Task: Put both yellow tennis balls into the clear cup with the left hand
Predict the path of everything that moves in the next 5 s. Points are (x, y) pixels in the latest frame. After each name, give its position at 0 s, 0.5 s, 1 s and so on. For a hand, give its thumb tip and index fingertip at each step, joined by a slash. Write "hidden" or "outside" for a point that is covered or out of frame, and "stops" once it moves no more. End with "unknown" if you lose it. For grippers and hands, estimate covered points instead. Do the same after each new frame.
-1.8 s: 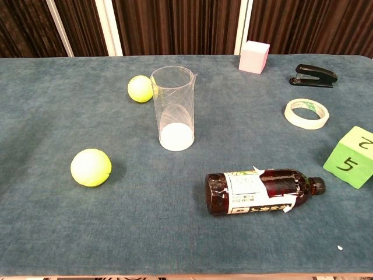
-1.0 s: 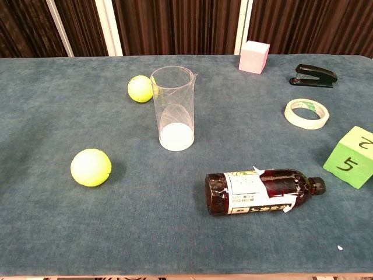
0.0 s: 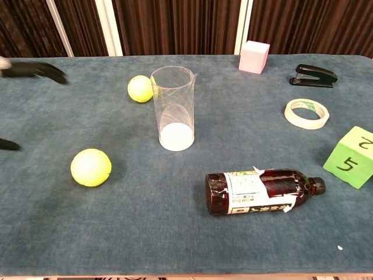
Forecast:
yellow tennis ball: (91, 167) (91, 167) (91, 167) (90, 156) (91, 84) (128, 38) (157, 46) (170, 97) (176, 126) stops
five-fingered robot hand: (20, 148)/(66, 82) (75, 184)/(123, 126) (85, 191)/(124, 149) (92, 179)/(119, 150) (100, 107)/(118, 80) (139, 64)/(155, 36) (166, 71)/(183, 46) (169, 85)/(190, 52) (140, 76)/(162, 34) (102, 60)/(120, 13) (103, 80)/(120, 40)

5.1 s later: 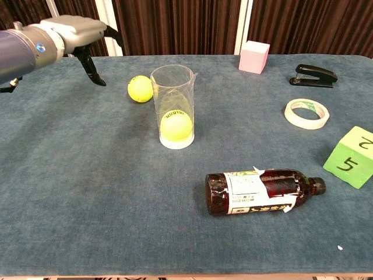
yellow tennis ball: (141, 89) (141, 89) (142, 90) (145, 91) (147, 88) (148, 72) (162, 40) (143, 10) (140, 22) (157, 55) (168, 82)
five-fingered robot hand: (105, 85)/(122, 47) (119, 99)/(135, 65) (135, 107)/(149, 78) (140, 105)/(154, 79) (143, 100)/(158, 77) (146, 85)/(159, 63) (159, 55)/(174, 28) (139, 20)/(157, 5) (135, 33)/(157, 16) (149, 69)/(174, 38) (149, 74)/(176, 34)

